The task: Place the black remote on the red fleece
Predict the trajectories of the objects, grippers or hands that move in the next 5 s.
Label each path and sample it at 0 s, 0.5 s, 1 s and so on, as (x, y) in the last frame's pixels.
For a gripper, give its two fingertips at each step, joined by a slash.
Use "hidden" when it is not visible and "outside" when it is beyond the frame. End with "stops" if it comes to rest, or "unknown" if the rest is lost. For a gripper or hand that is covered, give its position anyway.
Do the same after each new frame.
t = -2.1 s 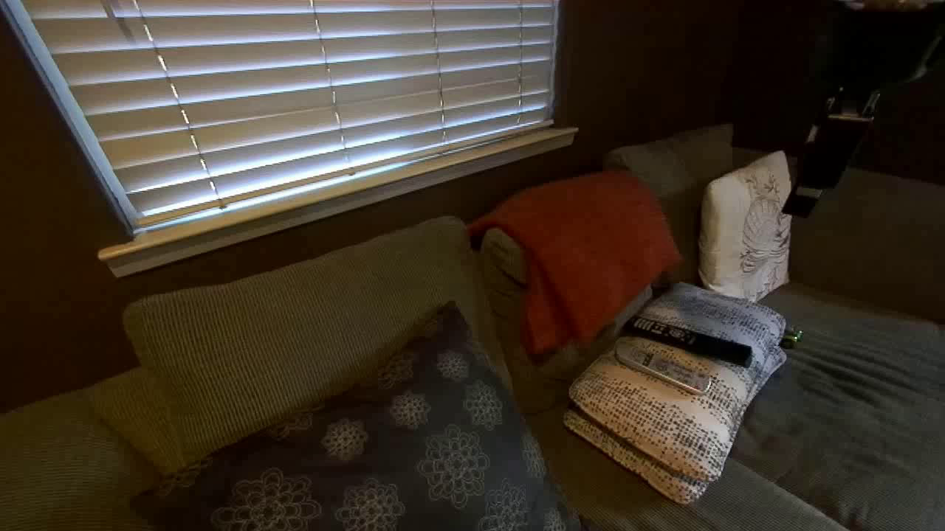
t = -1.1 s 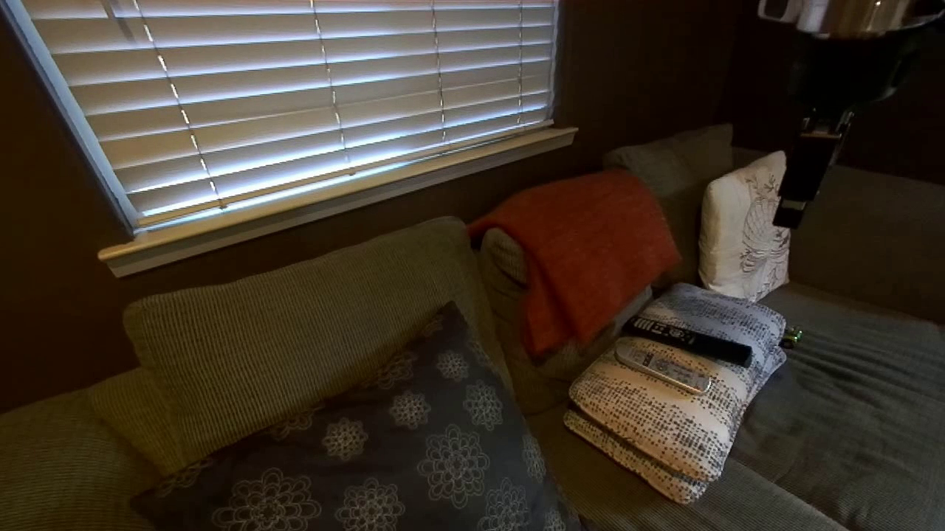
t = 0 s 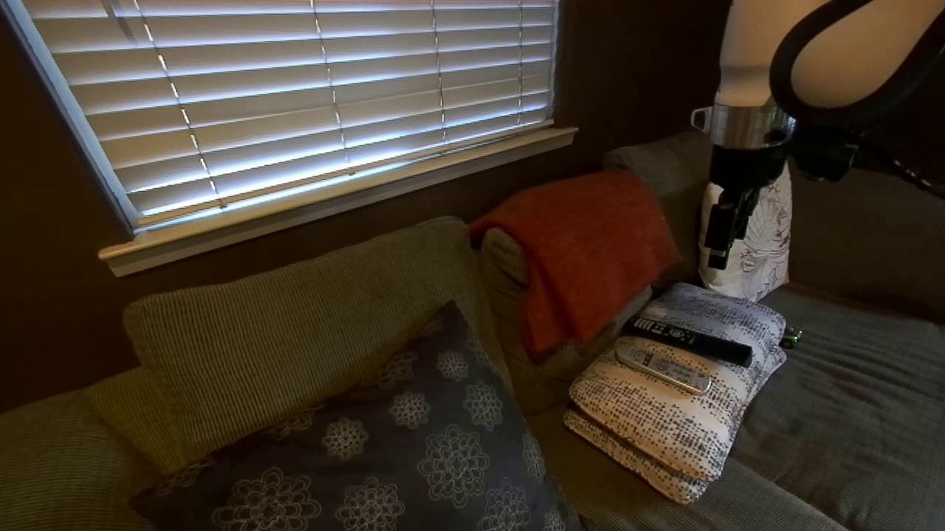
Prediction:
gripper: (735, 238)/(717, 266) (737, 257)/(724, 284) (744, 263)/(729, 288) (742, 273)/(724, 297) (718, 292)/(701, 315) (704, 298)/(686, 319) (697, 313)/(679, 333) (693, 325)/(675, 345) (692, 330)/(675, 349) (687, 336)/(676, 349) (685, 334)/(674, 347)

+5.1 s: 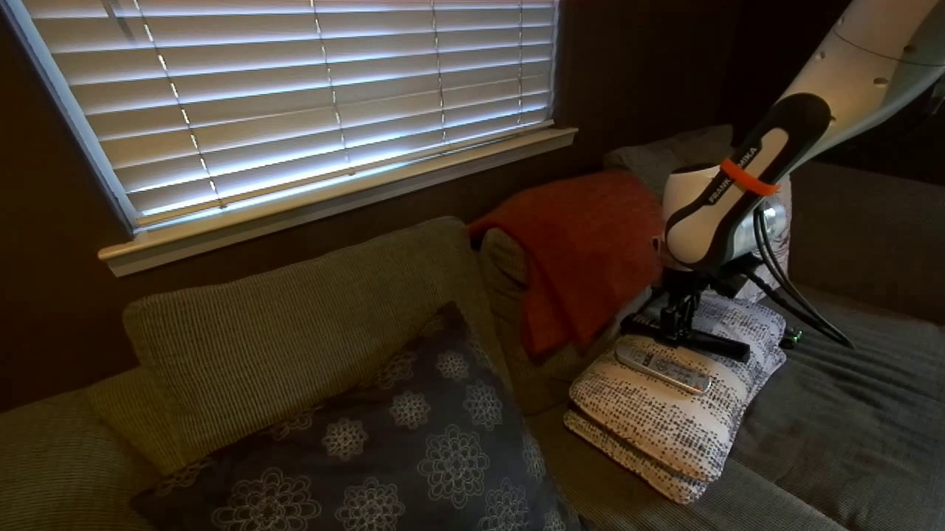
black remote control: (685, 338) (701, 308) (714, 268) (704, 214) (692, 186) (681, 173) (659, 154) (630, 140) (598, 144) (577, 159) (556, 174)
gripper: (685, 333)/(674, 346) (696, 306)/(688, 322) (712, 262)/(706, 281) (703, 207)/(697, 226) (676, 164)/(669, 183) (679, 169)/(671, 187) (659, 145)/(647, 160) (632, 133)/(619, 147) (598, 136)/(585, 150) (573, 148)/(560, 162) (557, 169)/(545, 183)

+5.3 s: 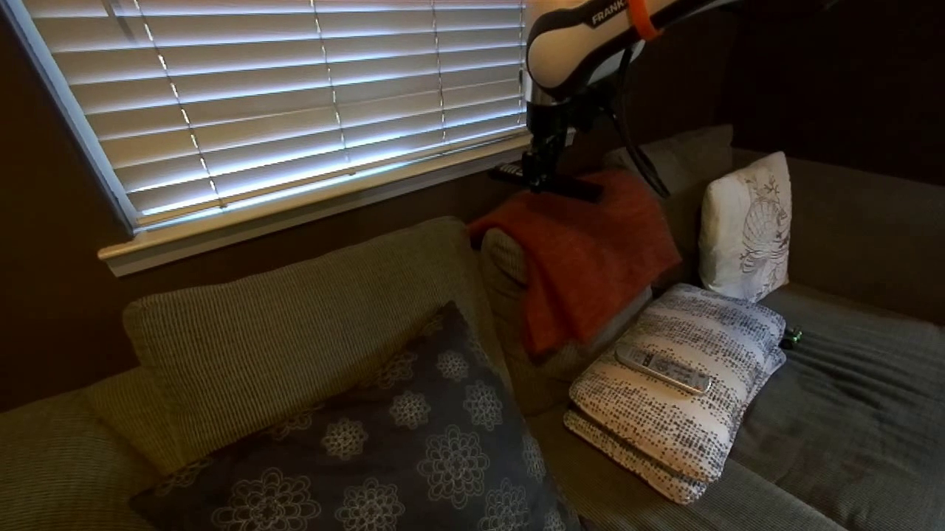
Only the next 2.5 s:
black remote control: (545, 181) (538, 193) (534, 203) (533, 207) stops
gripper: (551, 178)/(538, 191) (541, 190)/(530, 204) (539, 198)/(528, 213) (540, 199)/(526, 218) (541, 196)/(524, 218) (537, 182)/(518, 202)

